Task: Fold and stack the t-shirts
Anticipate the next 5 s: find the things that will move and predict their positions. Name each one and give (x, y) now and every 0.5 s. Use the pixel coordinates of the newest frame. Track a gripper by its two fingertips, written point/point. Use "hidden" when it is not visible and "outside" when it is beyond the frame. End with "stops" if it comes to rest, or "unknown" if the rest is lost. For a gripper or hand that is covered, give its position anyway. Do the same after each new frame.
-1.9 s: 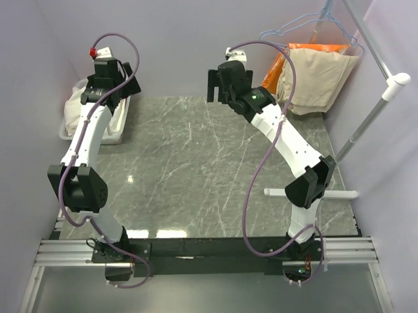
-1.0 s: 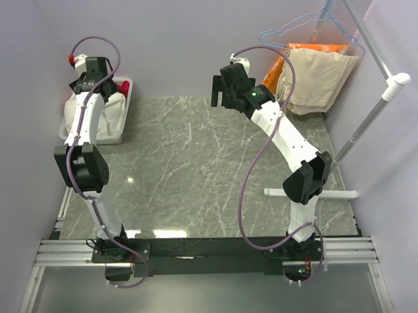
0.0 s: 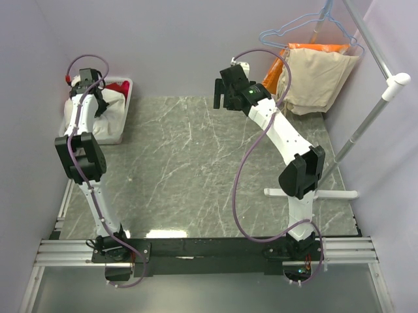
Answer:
white floral print t-shirt: (93, 113) (112, 108) (159, 109) (178, 144) (181, 145) (178, 143) (178, 143) (177, 143) (191, 138) (215, 133) (216, 133)
robot's left gripper: (100, 114)/(100, 114) (130, 89)/(130, 89) (166, 66)/(166, 66) (159, 126)/(180, 121) (157, 133)/(174, 127) (146, 127)/(162, 119) (142, 127)/(158, 118) (144, 128)/(160, 120) (145, 128)/(160, 120) (144, 129)/(160, 122) (149, 158)/(165, 153)
robot's right gripper: (221, 104)/(242, 105) (225, 102)/(247, 104) (250, 95)/(271, 103) (250, 108)/(270, 115) (208, 142)/(228, 139) (201, 171)/(215, 166) (199, 172)/(209, 169) (206, 176)/(206, 176) (243, 161)/(243, 161) (273, 124)/(273, 124) (271, 133)/(271, 133)

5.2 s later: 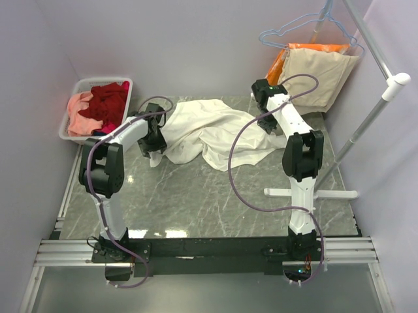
white floral print t-shirt: (216, 133) (217, 133) (218, 130) (215, 121) (217, 117) (239, 146) (233, 162) (233, 161) (229, 159) (225, 157) (225, 157)
robot's left gripper: (151, 157)/(161, 153) (155, 144)/(155, 144) (145, 111)/(145, 111) (114, 79)/(114, 79) (80, 88)/(80, 88) (137, 124)/(137, 124) (141, 149)/(141, 149) (145, 148)/(145, 148) (140, 142)/(140, 142) (131, 139)/(131, 139) (134, 140)/(134, 140)
robot's right gripper: (270, 133)/(270, 133) (270, 134)/(270, 134) (277, 115)/(277, 115) (302, 88)/(302, 88) (337, 78)/(337, 78) (278, 79)/(278, 79) (252, 103)/(255, 104) (248, 118)/(258, 121) (253, 172)/(262, 174) (241, 199)/(249, 199) (230, 203)/(238, 202)

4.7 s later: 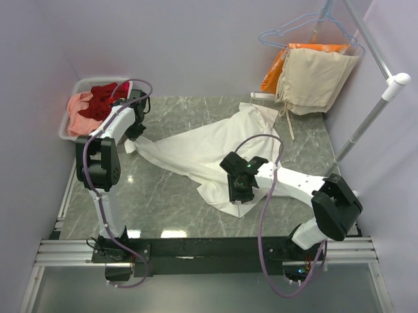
white floral print t-shirt: (225, 157) (225, 157) (224, 155) (221, 151) (220, 143) (226, 138) (226, 141) stops
robot's left gripper: (133, 140)/(133, 140) (134, 140)/(134, 140) (135, 140)/(135, 140) (135, 140)/(135, 140) (135, 139)/(135, 139) (143, 137)/(145, 136) (142, 150)/(151, 147) (146, 146)/(154, 143) (144, 146)/(151, 142) (146, 144)/(150, 142) (147, 143)/(148, 142)
robot's right gripper: (233, 202)/(241, 202) (230, 203)/(239, 202) (233, 202)/(233, 202) (246, 153)/(246, 153) (284, 110)/(284, 110) (289, 77)/(289, 77) (283, 88)/(283, 88) (280, 91)/(280, 91) (278, 93)/(278, 93) (278, 96)/(278, 96) (278, 97)/(278, 97)

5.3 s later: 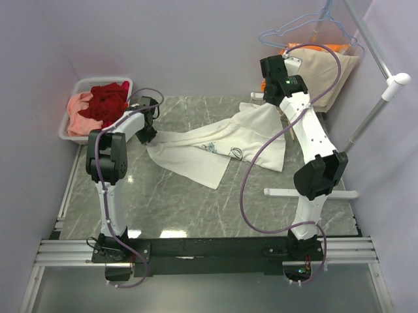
white floral print t-shirt: (226, 143) (226, 143) (224, 137) (221, 113) (231, 119) (224, 150) (216, 138) (228, 92) (218, 137) (210, 167) (209, 177)
robot's left gripper: (145, 143)/(148, 141) (146, 142)/(146, 142) (143, 124)/(143, 124) (116, 64)/(116, 64) (76, 59)/(76, 59) (73, 47)/(73, 47) (109, 44)/(109, 44) (66, 38)/(66, 38) (4, 49)/(4, 49) (89, 45)/(89, 45) (154, 102)/(154, 102)
robot's right gripper: (277, 100)/(277, 100) (277, 100)/(277, 100) (283, 94)/(283, 94) (331, 64)/(331, 64) (381, 69)/(381, 69) (387, 39)/(387, 39) (307, 27)/(307, 27) (370, 32)/(370, 32) outside (319, 13)/(319, 13) (250, 82)/(250, 82)

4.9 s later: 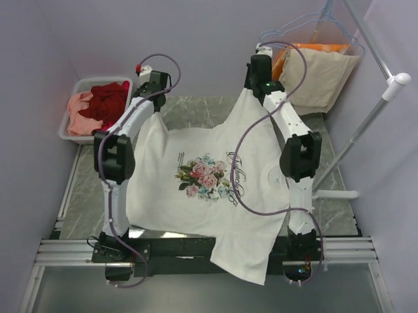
white floral print t-shirt: (208, 181) (212, 162) stops
robot's left gripper: (150, 103)/(150, 103) (144, 114)/(160, 106) (140, 101)/(157, 92) (153, 124)/(170, 118) (152, 124)/(168, 117) (148, 123)/(163, 114) (148, 119)/(163, 110) (143, 109)/(160, 101) (135, 117)/(154, 108) (128, 169)/(146, 158) (134, 183)/(150, 171)
robot's right gripper: (251, 80)/(251, 80) (249, 70)/(267, 74) (251, 90)/(270, 94) (247, 123)/(264, 128) (241, 131)/(258, 136) (240, 136)/(256, 141) (251, 145)/(266, 150) (258, 146)/(273, 151) (259, 140)/(275, 146) (253, 149)/(269, 155) (248, 150)/(264, 155)

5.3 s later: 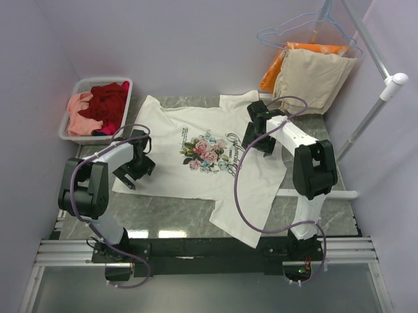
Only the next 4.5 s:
robot's left gripper: (134, 188)/(148, 175) (134, 201)/(147, 186) (128, 190)/(143, 174) (117, 203)/(128, 188) (120, 214)/(126, 203) (116, 211)/(120, 201) (118, 215)/(121, 207) (117, 214)/(120, 206) (115, 209)/(119, 201) (117, 208)/(120, 203)
robot's right gripper: (248, 150)/(264, 155) (248, 151)/(264, 156) (253, 149)/(269, 154) (253, 173)/(270, 178) (250, 179)/(267, 184) (249, 178)/(266, 183) (249, 173)/(267, 177) stops

